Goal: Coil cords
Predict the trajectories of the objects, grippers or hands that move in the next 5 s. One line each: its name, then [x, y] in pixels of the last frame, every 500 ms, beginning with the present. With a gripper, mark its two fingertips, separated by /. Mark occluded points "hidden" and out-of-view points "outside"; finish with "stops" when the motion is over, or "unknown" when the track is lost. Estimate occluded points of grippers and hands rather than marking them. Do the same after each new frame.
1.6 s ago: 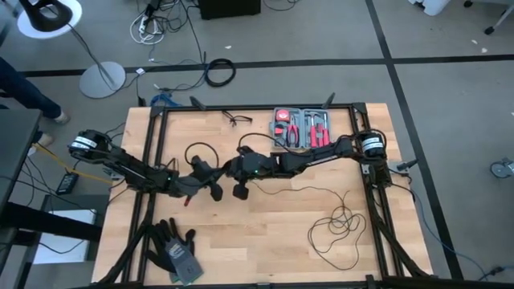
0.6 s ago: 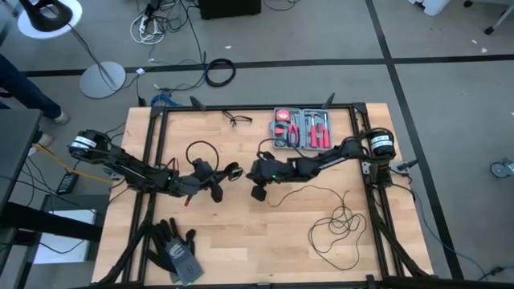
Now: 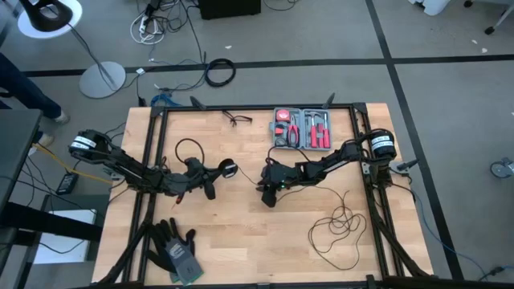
round black cord spool: [228, 169] [229, 168] [229, 167] [230, 168] [232, 170] [232, 171] [234, 168] [239, 162] [243, 155] stops
robot's left gripper: [224, 170]/[224, 170] [224, 170]/[224, 170] [225, 167]/[225, 167] [226, 170]/[226, 170] [228, 172]/[228, 172] [226, 170]/[226, 170] [229, 173]/[229, 173] [236, 165]/[236, 165] [238, 154]/[238, 154] stops
robot's right gripper: [256, 189]/[257, 185] [256, 181]/[256, 181] [240, 192]/[240, 192] [227, 180]/[227, 180] [243, 160]/[244, 160] [248, 176]/[248, 175] [256, 180]/[257, 175] [277, 171]/[279, 167] [280, 178]/[282, 175] [269, 180]/[271, 176] [269, 180]/[270, 176]

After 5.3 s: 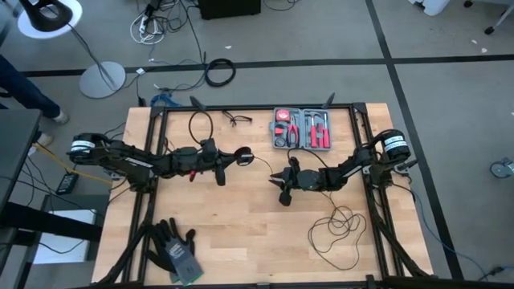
robot's right gripper: [269, 180]/[270, 176] [269, 180]/[270, 176] [269, 180]/[270, 176] [269, 180]/[270, 176] [269, 180]/[270, 176] [269, 180]/[270, 176] [269, 180]/[270, 176] [269, 180]/[270, 176] [266, 178]/[267, 174] [274, 173]/[276, 167] [274, 185]/[276, 178]

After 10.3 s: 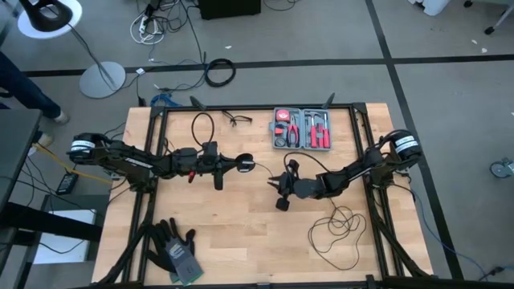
robot's right gripper: [268, 183]/[269, 179] [271, 184]/[272, 181] [271, 180]/[271, 180] [252, 185]/[252, 185] [238, 179]/[238, 179] [256, 187]/[256, 187] [260, 184]/[260, 184] [253, 185]/[255, 180] [250, 182]/[252, 176] [263, 179]/[266, 174] [254, 178]/[256, 173]

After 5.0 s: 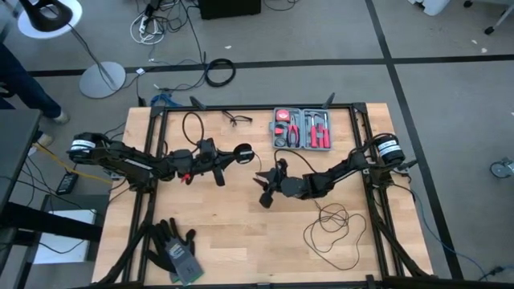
round black cord spool: [243, 153] [242, 151] [241, 148] [241, 145] [247, 150] [250, 160] [250, 169] [249, 173] [250, 173] [250, 173] [246, 168]
robot's left gripper: [239, 154]/[239, 154] [239, 155]/[239, 155] [238, 152]/[238, 152] [234, 144]/[234, 144] [242, 150]/[242, 150] [242, 160]/[242, 160] [245, 167]/[245, 167] [247, 172]/[247, 172] [244, 172]/[244, 172] [244, 173]/[244, 173] [241, 167]/[241, 167]
robot's right gripper: [254, 178]/[256, 173] [255, 176]/[256, 173] [253, 172]/[253, 172] [245, 175]/[245, 175] [242, 182]/[242, 182] [241, 180]/[241, 180] [240, 174]/[240, 174] [237, 170]/[237, 170] [245, 167]/[245, 167] [266, 170]/[266, 170] [270, 181]/[270, 178]

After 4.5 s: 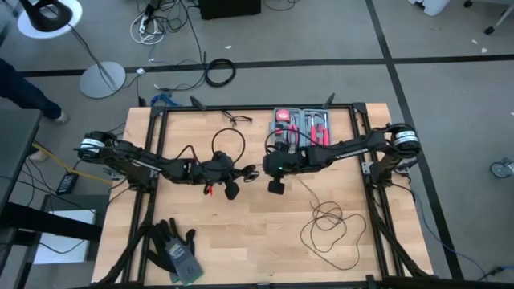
thin black cord: [323, 215] [322, 215] [322, 215] [322, 215] [322, 215] [322, 215] [322, 215] [321, 215] [319, 215] [314, 215] [313, 212]
round black cord spool: [250, 173] [246, 168] [244, 167] [243, 166] [243, 163] [243, 162] stops
robot's left gripper: [244, 173]/[244, 173] [241, 167]/[241, 167] [238, 166]/[238, 166] [238, 166]/[238, 166] [238, 163]/[238, 163] [238, 161]/[238, 161] [238, 161]/[238, 161] [238, 160]/[238, 160] [238, 159]/[238, 159] [236, 159]/[236, 159] [235, 161]/[235, 161]
robot's right gripper: [266, 170]/[266, 170] [270, 181]/[270, 178] [265, 186]/[265, 184] [278, 176]/[279, 174] [270, 183]/[272, 177] [269, 184]/[271, 178] [269, 179]/[271, 174] [269, 175]/[270, 175] [245, 180]/[245, 180] [232, 175]/[232, 175] [234, 168]/[234, 168]

